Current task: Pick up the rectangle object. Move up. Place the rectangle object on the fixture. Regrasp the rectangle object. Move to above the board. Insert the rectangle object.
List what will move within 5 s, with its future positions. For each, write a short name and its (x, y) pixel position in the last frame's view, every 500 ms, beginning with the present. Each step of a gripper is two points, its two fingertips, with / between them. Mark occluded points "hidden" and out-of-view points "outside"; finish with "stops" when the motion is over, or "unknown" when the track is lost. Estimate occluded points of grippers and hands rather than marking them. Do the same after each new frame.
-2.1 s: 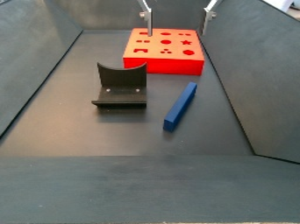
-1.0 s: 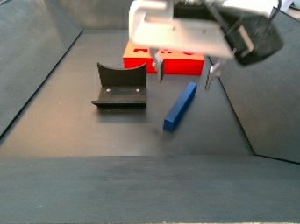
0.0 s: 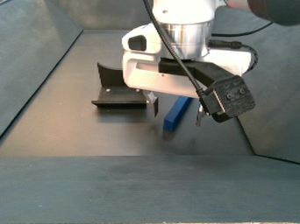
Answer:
blue rectangular bar: (180, 107) (180, 107) (181, 108) (182, 109) (184, 108) (182, 104) (185, 88) (188, 71) (193, 44) (187, 23) (164, 16)
gripper: (157, 115)/(195, 123) (159, 119)/(196, 126) (160, 121)/(197, 129) (170, 123)/(187, 126) (172, 121)/(189, 124) (170, 117)/(186, 120) (172, 103)/(190, 106) (173, 89)/(192, 93) (176, 68)/(196, 71) (176, 46)/(198, 49) (152, 38)/(170, 39)

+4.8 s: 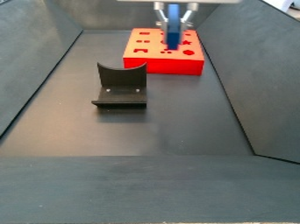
blue rectangular bar: (174, 18) (152, 14) (137, 11) (125, 8) (119, 8) (120, 24) hidden hidden hidden (122, 70) (122, 70)
gripper: (160, 41)/(179, 41) (142, 36)/(159, 37) (126, 35)/(142, 36) (112, 28)/(130, 28) (110, 29)/(129, 29) (112, 45)/(130, 45) (114, 69)/(131, 69) (114, 90)/(129, 89) (102, 84)/(136, 83) (97, 63)/(135, 61) (93, 35)/(132, 33)

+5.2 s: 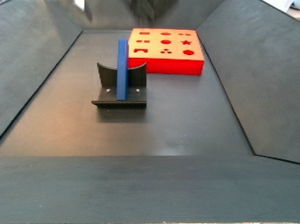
blue rectangular bar: (122, 70) (122, 70) (122, 70) (122, 70) (122, 70) (122, 70) (122, 70) (122, 70) (122, 70) (120, 65) (110, 42)
gripper: (92, 17)/(132, 14) outside outside outside outside outside outside (103, 27)/(140, 23) (106, 51)/(139, 48) (115, 62)/(130, 61) (105, 35)/(120, 35)

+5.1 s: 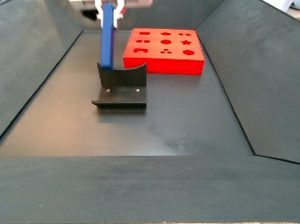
blue rectangular bar: (108, 37) hidden hidden hidden hidden hidden hidden (168, 0) (164, 5) (161, 8) (160, 7)
gripper: (103, 28)/(118, 27) outside outside outside outside outside outside outside outside outside outside

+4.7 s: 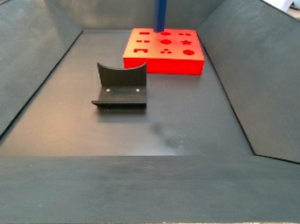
blue rectangular bar: (160, 8) (160, 6) (160, 4) (152, 5) (146, 4) (141, 5) (142, 6) (144, 7) (139, 8) stops

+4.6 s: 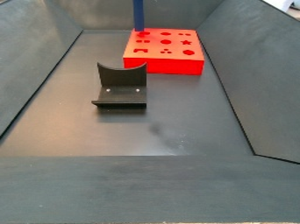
blue rectangular bar: (138, 7) (139, 8) (140, 8) (141, 10) (142, 11) stops
gripper: outside outside outside outside outside stops

